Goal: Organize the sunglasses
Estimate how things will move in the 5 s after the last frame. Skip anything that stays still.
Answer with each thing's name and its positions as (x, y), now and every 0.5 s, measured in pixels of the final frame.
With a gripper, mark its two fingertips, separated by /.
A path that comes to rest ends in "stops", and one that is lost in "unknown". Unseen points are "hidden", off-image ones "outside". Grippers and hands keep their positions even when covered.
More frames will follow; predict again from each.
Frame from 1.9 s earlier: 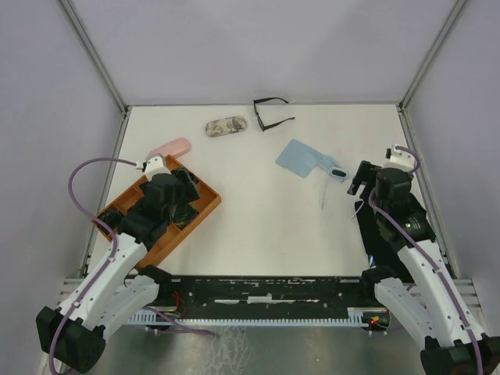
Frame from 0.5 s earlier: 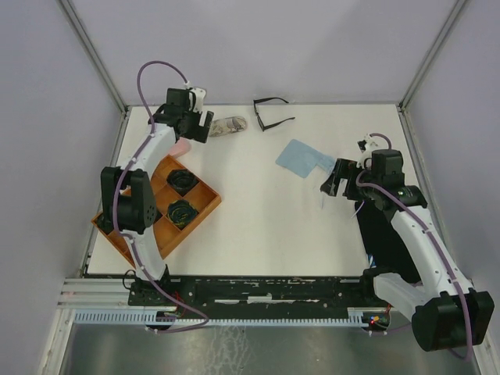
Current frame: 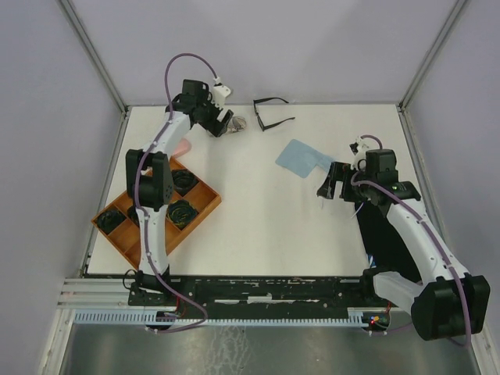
patterned glasses case: (226, 127) (226, 127) (226, 127) (230, 127) (252, 130) (270, 204) hidden (277, 226) (277, 226) (276, 224) (276, 218)
robot's left gripper: (210, 117)/(226, 131) (217, 114)/(231, 128) (219, 124)/(231, 137) (222, 128)/(231, 137) (242, 133)/(255, 139) (263, 205)/(278, 212) (265, 224)/(280, 232) (266, 224)/(285, 236) (270, 214)/(289, 226) (270, 218)/(285, 230) (272, 217)/(285, 227)
robot's right gripper: (318, 192)/(340, 194) (316, 196)/(338, 198) (315, 199)/(335, 201) (314, 199)/(334, 201) (316, 191)/(337, 196) (326, 191)/(348, 201) (327, 198)/(349, 207) (328, 201)/(350, 210) (326, 202)/(347, 210) stops

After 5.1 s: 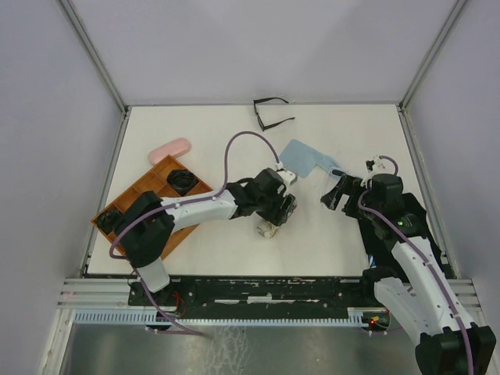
patterned glasses case: (277, 216) (273, 185) (273, 207) (274, 215) stops
robot's left gripper: (272, 210)/(285, 219) (267, 181)/(281, 186) (260, 201)/(276, 205) (266, 212)/(282, 215) (265, 211)/(284, 214) (244, 184)/(266, 181) (207, 178)/(231, 177) (204, 185)/(228, 185) (207, 185)/(231, 185) stops
robot's right gripper: (322, 198)/(343, 205) (312, 190)/(328, 192) (321, 197)/(342, 205) (328, 202)/(350, 211) (328, 203)/(350, 211) (327, 199)/(349, 210) (288, 200)/(313, 204) (268, 206)/(293, 205) (262, 206)/(287, 206) (263, 209)/(284, 209) (265, 211)/(284, 210)

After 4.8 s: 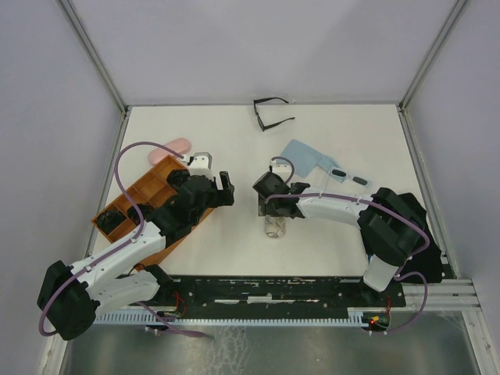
patterned glasses case: (275, 215) (276, 215) (283, 196) (281, 180) (277, 169) (274, 173) (273, 183) (272, 187) (274, 186) (277, 179) (281, 167)
robot's left gripper: (208, 186)/(232, 187) (208, 187)/(232, 187) (211, 183)/(234, 183) (224, 175)/(244, 181) (245, 171)/(257, 192) (266, 171)/(269, 200) (273, 176)/(274, 204) (276, 181)/(276, 206) (278, 182)/(278, 203) (274, 174)/(280, 191) (269, 166)/(280, 177)
robot's right gripper: (264, 210)/(284, 210) (266, 211)/(283, 210) (272, 198)/(289, 197) (278, 177)/(290, 174) (276, 171)/(281, 157) (280, 187)/(278, 165) (273, 197)/(271, 176) (276, 195)/(275, 173) (276, 195)/(275, 173) (278, 181)/(285, 164) (284, 169)/(297, 160)

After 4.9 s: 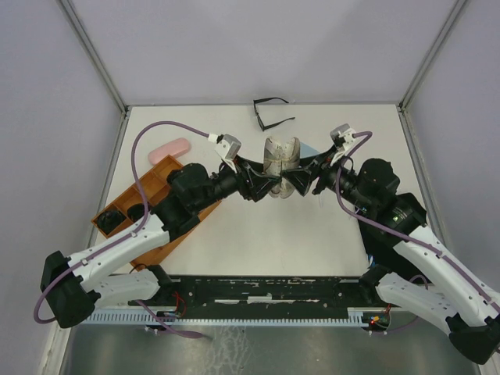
patterned glasses case: (281, 167) (281, 169) (284, 174) hidden hidden hidden hidden hidden (280, 203) (280, 203) (276, 199)
robot's left gripper: (269, 166)/(280, 177) (266, 163)/(283, 178) (231, 159)/(255, 169) (196, 167)/(225, 172) (191, 167)/(220, 172) (192, 168)/(221, 172) (193, 168)/(222, 172) (194, 168)/(223, 173) (209, 174)/(236, 182) (217, 177)/(243, 186) (218, 177)/(244, 186)
robot's right gripper: (284, 169)/(297, 160) (283, 171)/(294, 161) (290, 169)/(305, 160) (279, 189)/(288, 175) (279, 187)/(284, 172) (278, 195)/(281, 180) (278, 205)/(283, 184) (271, 212)/(281, 189) (296, 201)/(316, 198) (297, 209)/(311, 210) (302, 210)/(309, 211)

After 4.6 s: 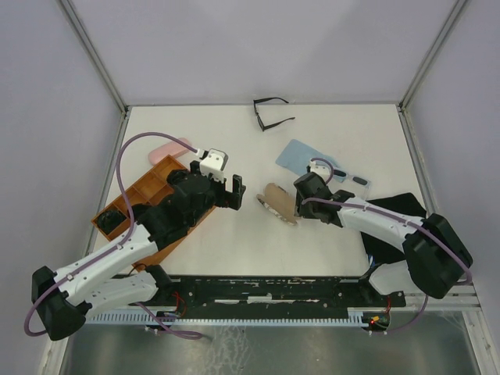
patterned glasses case: (280, 203) (275, 197) (269, 191) (264, 185) (260, 176) (259, 172) stops
light blue cleaning cloth: (298, 158) (298, 158) (298, 158) (298, 158) hidden (298, 158) (298, 158) (298, 158) (298, 158) (298, 161) (299, 186)
robot's right gripper: (298, 210)/(311, 211) (302, 209)/(308, 209) (302, 201)/(302, 201) (288, 181)/(288, 181) (278, 167)/(280, 166) (285, 159)/(294, 156) (307, 165)/(316, 167) (308, 166)/(317, 170) (310, 163)/(314, 164) (311, 167)/(311, 167) (307, 196)/(307, 196)

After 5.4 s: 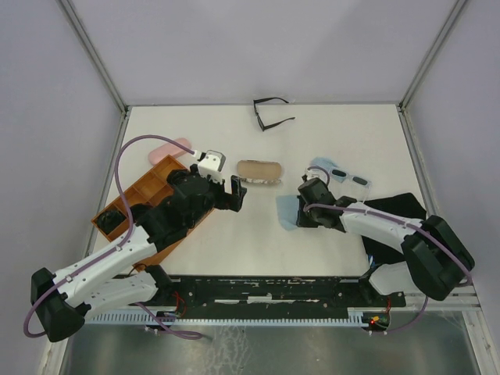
light blue cleaning cloth: (295, 212) (291, 230) stops
robot's left gripper: (220, 181)/(245, 188) (221, 188)/(245, 195) (228, 193)/(251, 199) (243, 205)/(263, 211) (247, 206)/(266, 212) (247, 206)/(267, 212) (248, 206)/(268, 211) (253, 210)/(269, 215) (269, 211)/(281, 216) (268, 217)/(276, 220) (271, 218)/(276, 220)
robot's right gripper: (298, 222)/(298, 222) (294, 242)/(298, 242) (310, 222)/(323, 221) (306, 213)/(314, 212) (302, 214)/(309, 212) (305, 217)/(312, 215) stops

